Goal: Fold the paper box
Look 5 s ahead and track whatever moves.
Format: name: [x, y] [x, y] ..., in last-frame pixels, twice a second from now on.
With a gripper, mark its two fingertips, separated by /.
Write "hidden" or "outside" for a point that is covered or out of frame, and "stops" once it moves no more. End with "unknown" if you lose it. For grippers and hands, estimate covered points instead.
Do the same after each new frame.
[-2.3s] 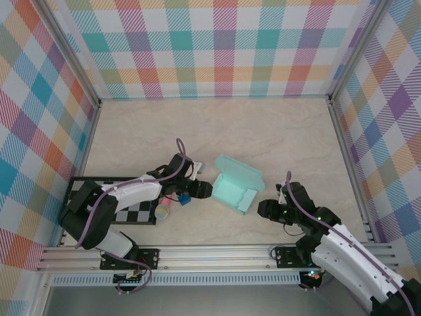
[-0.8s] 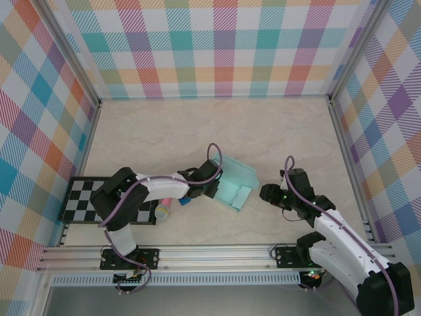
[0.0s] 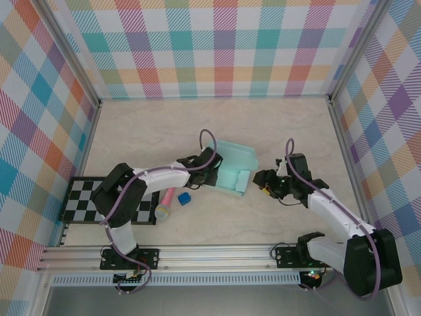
mint green paper box: [231, 168] [228, 155] [226, 153] [226, 151] [231, 142] [251, 115] [249, 109] [249, 107] [246, 107] [244, 104] [239, 103]
robot's left gripper: [208, 175]/[210, 175] [208, 167]/[209, 167] [205, 167]/[207, 167] [202, 166]/[204, 166] [195, 153]/[217, 150] [201, 151]/[219, 161] [223, 130]/[240, 144] [227, 127]/[243, 142] [232, 133]/[244, 151] [231, 133]/[246, 148] [226, 131]/[244, 144]
robot's right gripper: [253, 180]/[260, 186] [245, 168]/[253, 173] [238, 165]/[246, 167] [239, 165]/[241, 165] [244, 162]/[245, 163] [248, 141]/[249, 142] [241, 139]/[241, 140] [240, 137]/[240, 138] [238, 137]/[239, 139] [237, 136]/[237, 137] [235, 135]/[235, 136]

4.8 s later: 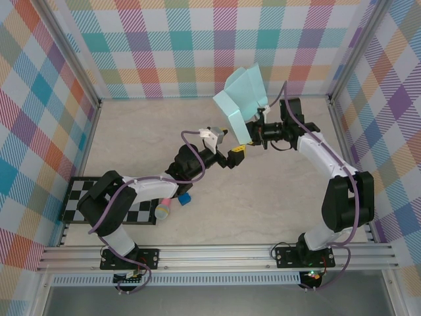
mint green paper box: [242, 103] [235, 103] [231, 104] [230, 103] [234, 105] [235, 134] [230, 161] stops
robot's left gripper: [226, 131]/[244, 145] [225, 130]/[243, 142] [226, 129]/[242, 143] [222, 129]/[239, 143] [219, 132]/[236, 145] [182, 139]/[204, 146] [171, 145]/[193, 147] [185, 149]/[205, 157] [190, 157]/[208, 166] [192, 161]/[209, 167] [200, 164]/[213, 169]
robot's right gripper: [235, 135]/[236, 137] [230, 135]/[230, 136] [229, 136]/[229, 137] [229, 135]/[229, 136] [233, 135]/[233, 136] [248, 156]/[249, 156] [246, 170]/[254, 169] [246, 162]/[256, 161] [252, 169]/[259, 161] [249, 158]/[254, 153] [263, 146]/[270, 147]

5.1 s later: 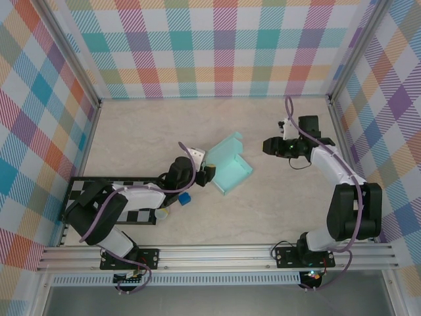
mint green paper box: [228, 164] [227, 162] [229, 142] [234, 143] [235, 141] [233, 144] [234, 144] [234, 144] [234, 144] [233, 143] [232, 140]
robot's left gripper: [204, 162]/[214, 167] [209, 158]/[210, 159] [210, 138]/[210, 139] [213, 139]/[214, 139] [214, 137]/[214, 137] [215, 140]/[215, 140] [216, 140]/[216, 140] [214, 139]/[215, 139] [214, 138]/[215, 139] [212, 137]/[213, 137] [211, 136]/[211, 136]
robot's right gripper: [262, 147]/[269, 149] [266, 148]/[272, 153] [261, 143]/[264, 153] [253, 142]/[254, 152] [250, 144]/[251, 150] [247, 150]/[250, 155] [246, 150]/[251, 156] [254, 146]/[257, 153] stops

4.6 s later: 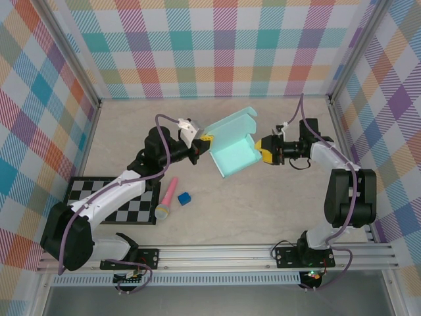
mint green paper box: [233, 142] [232, 140] [229, 139] [227, 140] [228, 144] [231, 150] [233, 157] stops
robot's left gripper: [212, 137]/[213, 137] [211, 135]/[211, 135] [210, 134]/[211, 134] [210, 134]/[210, 134] [210, 137]/[210, 137] [213, 137]/[213, 137] [218, 144]/[218, 145] [221, 149]/[221, 149] [208, 133]/[221, 149] [192, 132]/[210, 129] [201, 152]/[210, 138]
robot's right gripper: [254, 148]/[256, 155] [254, 148]/[255, 155] [252, 150]/[253, 156] [249, 152]/[250, 157] [244, 160]/[248, 162] [243, 155]/[250, 160] [255, 154]/[266, 158] [259, 156]/[271, 158] [274, 120]/[289, 130] [263, 114]/[275, 129] [250, 127]/[257, 145]

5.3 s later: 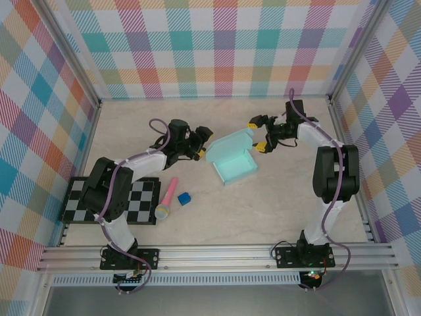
mint green paper box: [232, 157] [232, 157] [232, 157] [232, 157] [232, 157] [232, 156] [234, 155] [232, 159] [230, 143] [229, 138] [229, 138]
robot's left gripper: [205, 148]/[211, 135] [193, 147]/[201, 132] [186, 155]/[201, 152] [199, 153]/[213, 158] [207, 149]/[213, 150] [210, 145]/[213, 145] [213, 146]/[216, 146] [211, 150]/[214, 149] [215, 140]/[218, 140] [201, 141]/[208, 139] [199, 153]/[209, 146]
robot's right gripper: [247, 128]/[253, 145] [249, 122]/[259, 138] [252, 134]/[262, 130] [245, 142]/[253, 137] [243, 143]/[247, 142] [247, 147]/[251, 147] [248, 149]/[251, 150] [250, 154]/[253, 154] [250, 149]/[256, 150] [262, 118]/[275, 117] [244, 115]/[261, 125]

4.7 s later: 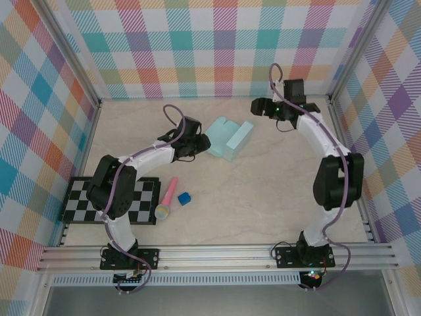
mint green paper box: [229, 138] [229, 138] [233, 144] [237, 151] [241, 158] [239, 155] [237, 151] [235, 147] stops
robot's left gripper: [199, 147]/[207, 143] [200, 153]/[210, 145] [202, 154]/[210, 147] [205, 154]/[214, 147] [203, 159]/[217, 152] [187, 148]/[202, 141] [184, 154]/[200, 148] [199, 147]/[214, 146] [206, 134]/[218, 136] [207, 141]/[216, 142] [213, 142]/[217, 142]
robot's right gripper: [253, 108]/[268, 110] [243, 119]/[259, 130] [238, 129]/[251, 141] [245, 146]/[256, 159] [254, 161]/[260, 172] [242, 149]/[246, 158] [235, 154]/[239, 168] [255, 145]/[268, 156] [263, 133]/[272, 137] [255, 134]/[261, 136] [249, 135]/[254, 135]

